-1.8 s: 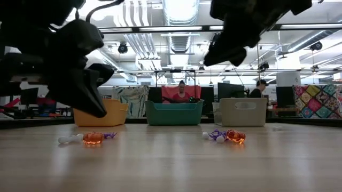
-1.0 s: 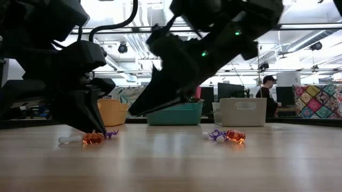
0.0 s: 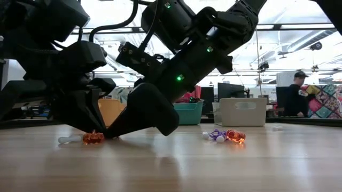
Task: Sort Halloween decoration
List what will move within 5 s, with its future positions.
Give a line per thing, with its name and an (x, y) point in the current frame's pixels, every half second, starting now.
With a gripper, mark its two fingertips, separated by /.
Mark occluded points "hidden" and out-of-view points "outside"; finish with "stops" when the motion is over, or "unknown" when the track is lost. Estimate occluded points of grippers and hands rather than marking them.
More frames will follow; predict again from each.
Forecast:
purple toy spider: hidden (125, 126) (148, 101) (171, 93) hidden hidden hidden hidden hidden hidden hidden
robot's left gripper: (103, 139)/(103, 139) (99, 129)/(99, 129) (104, 76)/(104, 76) (112, 38)/(112, 38) (113, 42)/(113, 42) (113, 43)/(113, 43) (112, 44)/(112, 44) (74, 75)/(74, 75) outside outside outside
robot's right gripper: (114, 139)/(115, 138) (121, 129)/(121, 129) (147, 77)/(147, 77) (168, 83)/(168, 83) (180, 101)/(180, 101) (179, 100)/(180, 100) (179, 90)/(183, 91) (196, 68)/(198, 70) (225, 62)/(225, 65) (229, 58)/(228, 60) (229, 58)/(229, 60)

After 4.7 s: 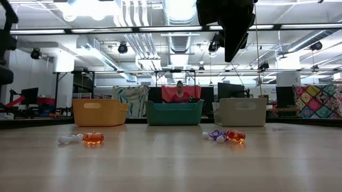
white toy bone: hidden hidden hidden hidden (58, 61) (99, 70) hidden hidden hidden hidden hidden
robot's left gripper: outside outside outside outside (60, 64)/(60, 64) (101, 75)/(101, 75) (105, 94)/(105, 94) (102, 105)/(102, 105) (105, 103)/(103, 104) (117, 74)/(116, 72) (107, 60)/(106, 56)
robot's right gripper: (229, 58)/(229, 60) (229, 58)/(229, 60) (228, 57)/(228, 60) (255, 55)/(254, 58) (284, 42)/(280, 46) (287, 38)/(282, 43) (283, 37)/(279, 42) (283, 37)/(278, 42) (280, 36)/(275, 40) (272, 59)/(268, 62) (281, 76)/(277, 78)

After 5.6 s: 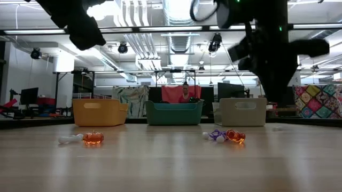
white toy bone: (277, 129) (277, 129) (277, 129) (253, 113) (193, 75) (141, 55) (117, 82) hidden hidden hidden hidden
robot's left gripper: (103, 43)/(101, 38) (108, 39)/(105, 34) (108, 39)/(106, 34) (113, 41)/(111, 37) (106, 10)/(104, 4) outside outside outside outside (76, 45)/(74, 39) (2, 80)/outside
robot's right gripper: (276, 101)/(273, 101) (285, 122)/(280, 120) (282, 129)/(274, 126) (279, 132)/(278, 132) (208, 88)/(208, 88) (140, 51)/(140, 51) (116, 81)/(116, 81) (113, 94)/(113, 94) (115, 92)/(119, 92) (156, 88)/(158, 89) (193, 99)/(192, 99)

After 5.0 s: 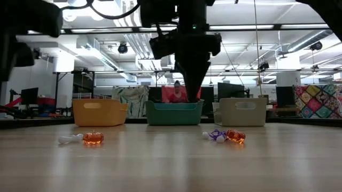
purple toy spider: hidden hidden hidden hidden hidden (41, 61) (116, 44) (149, 65) (158, 84) (162, 100) hidden
robot's left gripper: (2, 80)/outside outside outside outside outside (47, 48)/(47, 48) (124, 39)/(124, 39) (155, 58)/(155, 58) (158, 84)/(158, 84) (162, 89)/(162, 89) (158, 88)/(159, 88)
robot's right gripper: (193, 99)/(192, 99) (198, 95)/(196, 95) (197, 95)/(196, 95) (196, 95)/(195, 95) (203, 91)/(201, 91) (217, 50)/(215, 51) (220, 31)/(218, 33) (217, 31)/(215, 33) (214, 31)/(212, 33) (214, 31)/(212, 33) (216, 35)/(215, 38)

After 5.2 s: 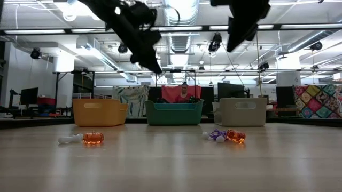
white toy bone: hidden hidden hidden hidden hidden hidden (217, 81) (141, 51) (131, 60) hidden hidden
robot's left gripper: (159, 73)/(160, 73) (145, 30)/(145, 28) (137, 14)/(136, 12) (139, 15)/(138, 12) (139, 14)/(139, 11) (140, 3)/(140, 0) outside outside outside outside outside
robot's right gripper: (229, 48)/(229, 50) (280, 80)/(277, 81) (329, 99)/(322, 100) outside outside outside (221, 85)/(221, 85) (143, 46)/(143, 46) (124, 69)/(124, 69) (111, 86)/(112, 86) (116, 85)/(119, 86)

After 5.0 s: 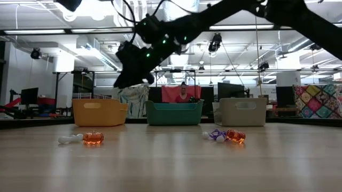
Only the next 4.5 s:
white toy bone: hidden hidden hidden hidden hidden hidden hidden (75, 28) (104, 57) hidden
robot's left gripper: outside (70, 37)/(69, 34) outside outside outside outside outside (74, 32)/(74, 32) (107, 57)/(107, 57) (99, 94)/(99, 94)
robot's right gripper: (116, 85)/(119, 86) (163, 88)/(164, 89) (204, 83)/(202, 84) (237, 76)/(233, 78) (235, 51)/(233, 54) (240, 55)/(237, 58) (242, 55)/(240, 58) (247, 51)/(244, 55) (239, 47)/(235, 51) (236, 48)/(232, 52)

